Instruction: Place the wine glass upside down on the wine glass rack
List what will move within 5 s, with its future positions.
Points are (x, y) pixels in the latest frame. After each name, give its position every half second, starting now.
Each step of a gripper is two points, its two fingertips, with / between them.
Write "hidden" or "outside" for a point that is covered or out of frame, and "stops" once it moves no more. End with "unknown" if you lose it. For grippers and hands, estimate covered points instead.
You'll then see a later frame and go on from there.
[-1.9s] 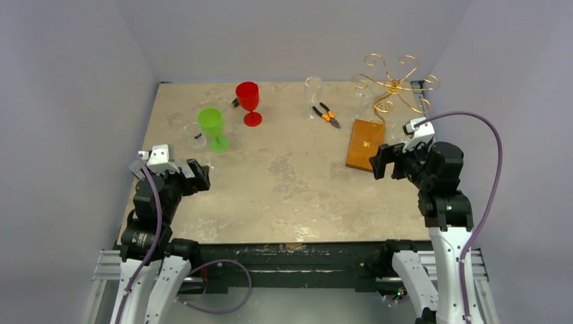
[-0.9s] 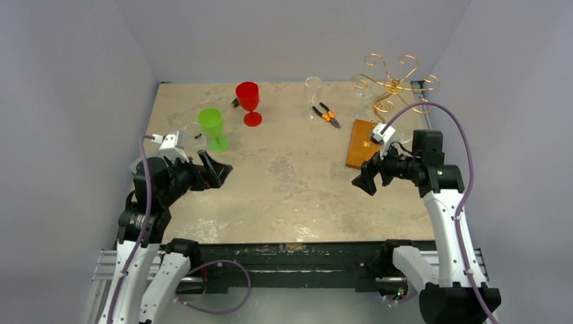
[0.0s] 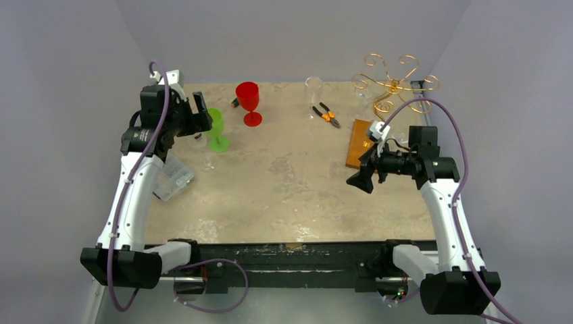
robot's left gripper: (186, 124)/(210, 119) (184, 134)/(207, 129) (192, 132)/(212, 128) (186, 130)/(200, 126) (196, 127)/(202, 125) (199, 124)/(203, 123) (200, 126)/(201, 126) (200, 129)/(200, 129) (200, 131)/(200, 131) (201, 133)/(201, 133) (205, 139)/(205, 139)
robot's right gripper: (347, 181)/(358, 161) (367, 163)/(388, 154) (364, 170)/(383, 161) (362, 170)/(380, 161) stops

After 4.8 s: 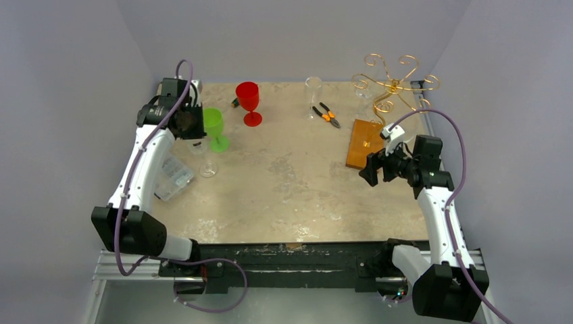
clear champagne flute: (200, 149) (214, 152) (233, 158) (258, 164) (280, 165) (295, 163) (300, 163) (301, 162) (291, 174) (287, 181) (286, 181)
robot's left gripper: (203, 136)/(203, 136) (212, 140)/(212, 140) (235, 147)/(235, 147) (262, 153)/(262, 153) (280, 157)/(280, 157) (297, 154)/(297, 154) (303, 153)/(303, 153) (303, 154)/(303, 154) (291, 158)/(297, 160) (280, 156)/(292, 162) (273, 158)/(286, 163)
robot's right gripper: (360, 172)/(377, 162) (357, 173)/(373, 162) (342, 181)/(354, 169) (326, 177)/(335, 166) (319, 175)/(326, 169) (317, 174)/(323, 170) (317, 177)/(319, 176) (317, 177)/(317, 177) (317, 178)/(317, 178) (313, 184)/(313, 184) (314, 177)/(314, 177)

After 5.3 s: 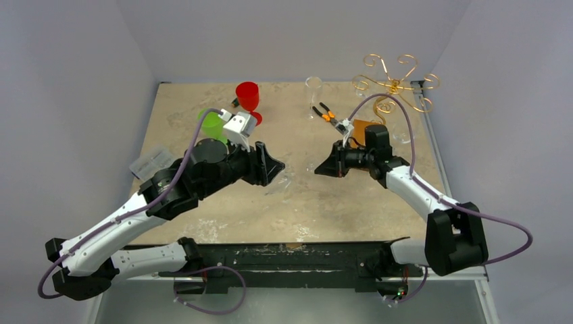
clear champagne flute: (286, 179) (292, 183) (297, 187) (302, 191) (316, 178) (325, 160) (331, 152) (337, 147) (345, 139) (353, 130) (357, 124)
robot's left gripper: (270, 159)/(283, 164) (265, 158)/(279, 164) (239, 153)/(257, 161) (214, 153)/(239, 161) (200, 148)/(231, 157) (200, 152)/(230, 161) (202, 156)/(230, 166) stops
robot's right gripper: (315, 171)/(316, 171) (319, 165)/(320, 164) (323, 170)/(323, 170) (334, 161)/(334, 161) (348, 144)/(348, 143) (358, 119)/(358, 119) (362, 111)/(362, 110) (367, 106)/(367, 106) (368, 97)/(368, 97) (375, 89)/(376, 89) (377, 83)/(377, 83)

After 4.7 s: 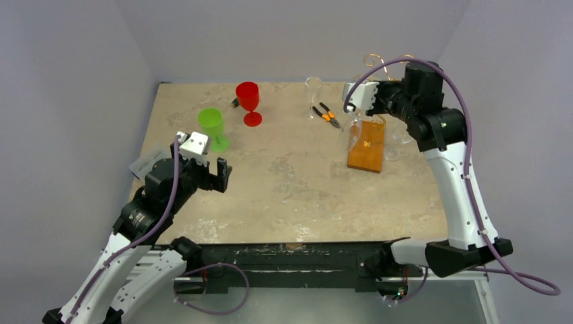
clear champagne flute: (355, 126) (358, 123) (359, 118) (358, 114) (354, 110) (349, 109) (348, 113) (352, 121) (354, 123) (359, 124) (362, 121)
robot's right gripper: (377, 86)/(377, 85) (380, 81)/(380, 81) (381, 78)/(382, 78) (378, 76)/(378, 76) (374, 73)/(374, 73) (366, 73)/(366, 73) (364, 74)/(364, 74) (370, 83)/(370, 83) (369, 90)/(370, 87) (368, 94)/(370, 88) (367, 99)/(370, 82)

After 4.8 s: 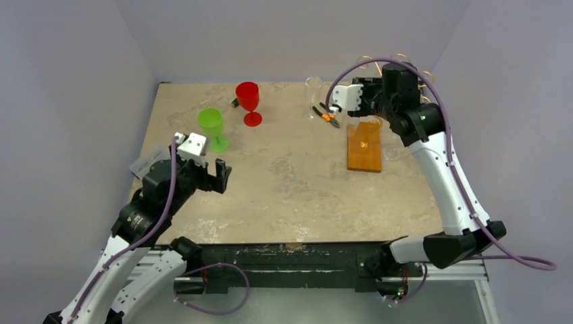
clear champagne flute: (363, 124) (361, 115) (359, 109) stops
robot's right gripper: (367, 96)/(370, 83) (368, 107)/(376, 82) (371, 136)/(387, 106) (372, 173)/(392, 148) (367, 180)/(389, 165) (373, 164)/(396, 161) (388, 159)/(405, 171) (396, 152)/(414, 167) (410, 144)/(423, 156) (416, 136)/(423, 142) (418, 125)/(424, 130)

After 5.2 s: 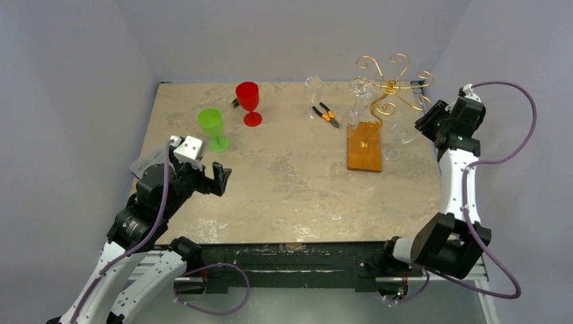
clear round wine glass: (400, 139) (400, 139) (401, 139) (402, 139) (402, 140) (402, 143) (401, 148) (395, 158) (386, 166) (377, 171) (370, 175)
robot's left gripper: (203, 158)/(230, 169) (203, 158)/(230, 168) (203, 158)/(230, 168) (204, 158)/(230, 168) (204, 158)/(230, 168) (204, 158)/(230, 168) (204, 158)/(230, 169) (204, 158)/(230, 169) (205, 158)/(231, 168) (212, 161)/(237, 171) (242, 185)/(259, 186)
robot's right gripper: (419, 122)/(425, 127) (418, 122)/(423, 126) (419, 123)/(422, 125) (420, 124)/(423, 125) (421, 126)/(421, 126) (422, 129)/(423, 130) (426, 132)/(426, 132) (420, 143)/(420, 143) (411, 152)/(411, 152) (402, 159)/(402, 159) (395, 162)/(395, 162)

